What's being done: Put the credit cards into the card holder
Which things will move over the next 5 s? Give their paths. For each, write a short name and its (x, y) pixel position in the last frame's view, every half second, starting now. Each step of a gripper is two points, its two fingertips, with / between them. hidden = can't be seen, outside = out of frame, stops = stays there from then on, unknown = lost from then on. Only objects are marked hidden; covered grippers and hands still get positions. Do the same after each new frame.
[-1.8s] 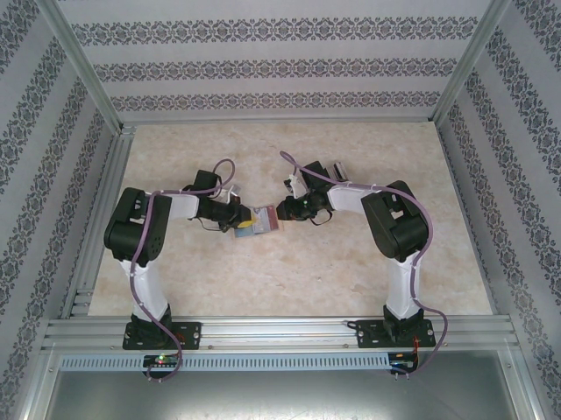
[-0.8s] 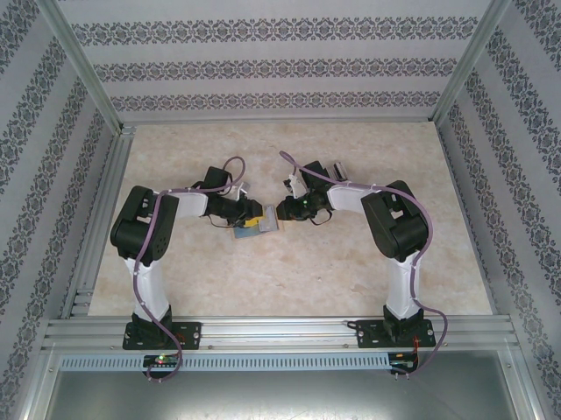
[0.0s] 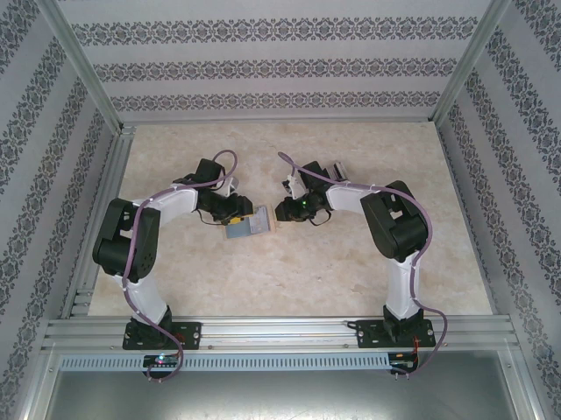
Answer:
robot's left gripper: (243, 219)/(253, 214) (233, 206)/(243, 202) (236, 202)/(245, 199) (251, 193)/(259, 189) (289, 187)/(297, 183) (303, 193)/(312, 189) (306, 193)/(314, 189) (307, 193)/(315, 189) stops
robot's right gripper: (276, 219)/(281, 219) (272, 219)/(277, 218) (281, 215)/(286, 215) (328, 180)/(335, 181) (350, 167)/(358, 171) (343, 169)/(351, 173) (340, 171)/(349, 174) (344, 172)/(352, 174) (335, 174)/(344, 177) stops

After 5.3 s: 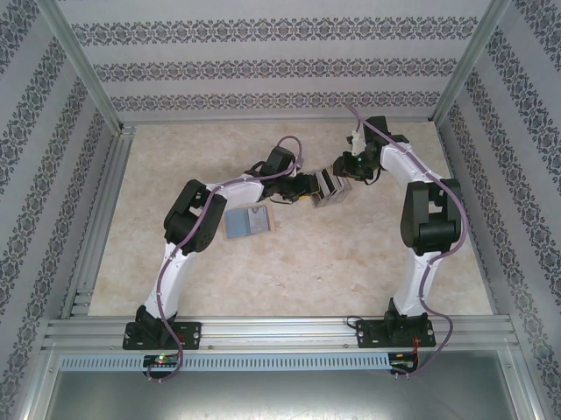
black credit card: hidden hidden hidden hidden hidden hidden hidden hidden (345, 171) (351, 163) (349, 157)
robot's left gripper: (310, 194)/(318, 190) (310, 194)/(318, 190) (310, 194)/(318, 190) (310, 194)/(318, 190) (311, 194)/(319, 190) (311, 194)/(319, 190) (311, 194)/(319, 190) (311, 194)/(319, 190) (311, 194)/(319, 190) (310, 194)/(318, 190) (308, 183)/(317, 179)
robot's right gripper: (335, 174)/(343, 176) (338, 172)/(343, 174) (343, 172)/(347, 173) (341, 172)/(345, 173) (341, 171)/(346, 173) (343, 171)/(345, 172) (343, 171)/(346, 172) (342, 170)/(346, 171) (347, 169)/(348, 170) (355, 163)/(356, 163) (363, 153)/(364, 153)

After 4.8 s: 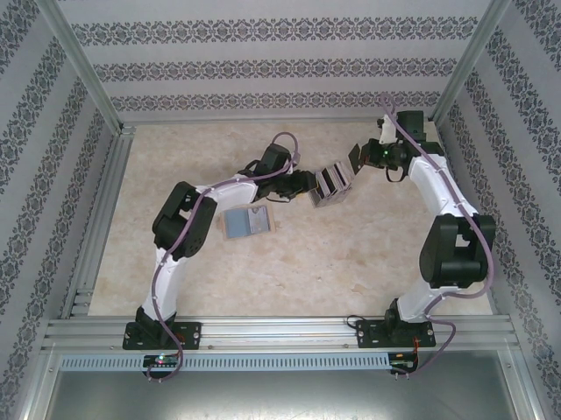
black credit card: (355, 158) (340, 156) (317, 154) (313, 157) (306, 157) (308, 163) (306, 165) (283, 191) (260, 217) (254, 219) (253, 219)
robot's left gripper: (308, 190)/(317, 186) (308, 177)/(315, 172) (307, 170)/(312, 164) (307, 164)/(309, 161) (302, 160)/(302, 160) (303, 165)/(303, 165) (298, 169)/(300, 167) (244, 195)/(248, 192) (222, 225)/(225, 223) (222, 230)/(224, 229) (223, 230)/(225, 230)
robot's right gripper: (362, 156)/(363, 156) (349, 154)/(350, 155) (328, 154)/(329, 155) (321, 157)/(321, 157) (321, 156)/(325, 160) (314, 163)/(317, 168) (311, 165)/(312, 165) (275, 204)/(276, 204) (264, 217)/(265, 218) (260, 219)/(260, 219) (257, 217)/(258, 217)

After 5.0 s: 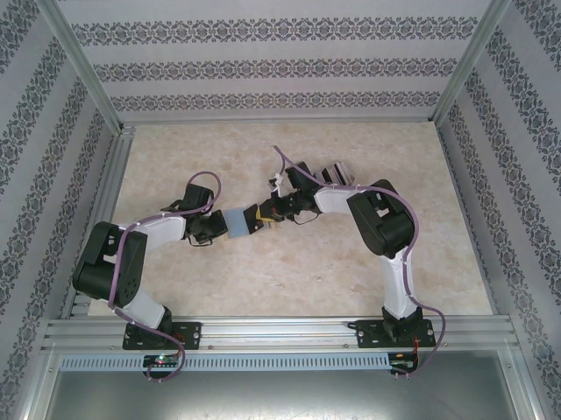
black credit card: (253, 219) (250, 219) (246, 219) stops
robot's left gripper: (223, 230)/(224, 230) (223, 230)/(225, 230) (223, 230)/(225, 230) (224, 230)/(225, 229) (224, 230)/(225, 230) (224, 230)/(225, 230) (225, 229)/(226, 229) (225, 229)/(226, 229) (218, 219)/(225, 216) (216, 230)/(224, 226) (220, 217)/(221, 216)
robot's right gripper: (258, 217)/(258, 217) (256, 217)/(256, 217) (250, 217)/(251, 217) (248, 219)/(250, 220) (252, 220)/(259, 220) (251, 216)/(253, 216) (246, 222)/(248, 222) (243, 223)/(246, 223) (243, 223)/(249, 222) stops

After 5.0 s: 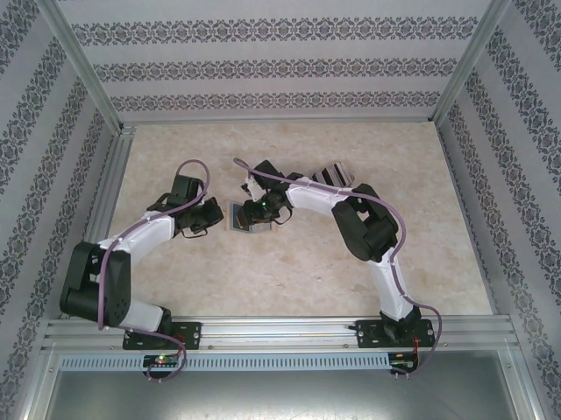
black credit card: (242, 218) (242, 219) (241, 219) (242, 219) (245, 218) (250, 216) (252, 214) (256, 213) stops
robot's left gripper: (220, 216)/(221, 216) (222, 213)/(223, 212) (223, 213)/(224, 213) (224, 212)/(224, 212) (224, 211)/(224, 211) (224, 211)/(224, 211) (223, 212)/(223, 212) (222, 215)/(222, 215) (221, 215)/(222, 215) (216, 214)/(225, 210) (227, 202)/(236, 197)
robot's right gripper: (242, 223)/(252, 222) (236, 213)/(248, 215) (235, 214)/(247, 216) (235, 216)/(247, 217) (239, 217)/(246, 217) (247, 215)/(248, 215) (250, 210)/(251, 210) (256, 210)/(257, 210) (269, 210)/(275, 211) (299, 186)/(306, 188) (344, 171)/(354, 174)

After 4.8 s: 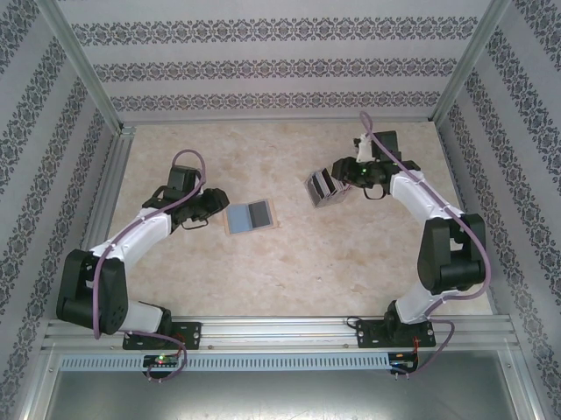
white credit card with black stripe: (344, 174) (344, 174) (344, 174) (344, 174) (347, 168) (344, 161) (319, 159) (305, 156) (300, 158) (272, 184) (256, 204)
robot's left gripper: (219, 206)/(227, 201) (256, 195)/(265, 191) (280, 196)/(288, 192) (281, 196)/(289, 193) (281, 195)/(289, 192) (286, 189)/(294, 184) (295, 169)/(300, 163) (299, 163)/(302, 159) (300, 159)/(300, 159) (268, 185)/(268, 184) (248, 211)/(248, 211)
robot's right gripper: (333, 172)/(342, 176) (348, 170)/(359, 174) (349, 175)/(355, 177) (353, 176)/(354, 177) (357, 168)/(358, 169) (352, 166)/(354, 166) (326, 163)/(327, 164) (313, 160)/(314, 161) (312, 162)/(314, 165) (302, 179)/(305, 182) (272, 204)/(277, 206)

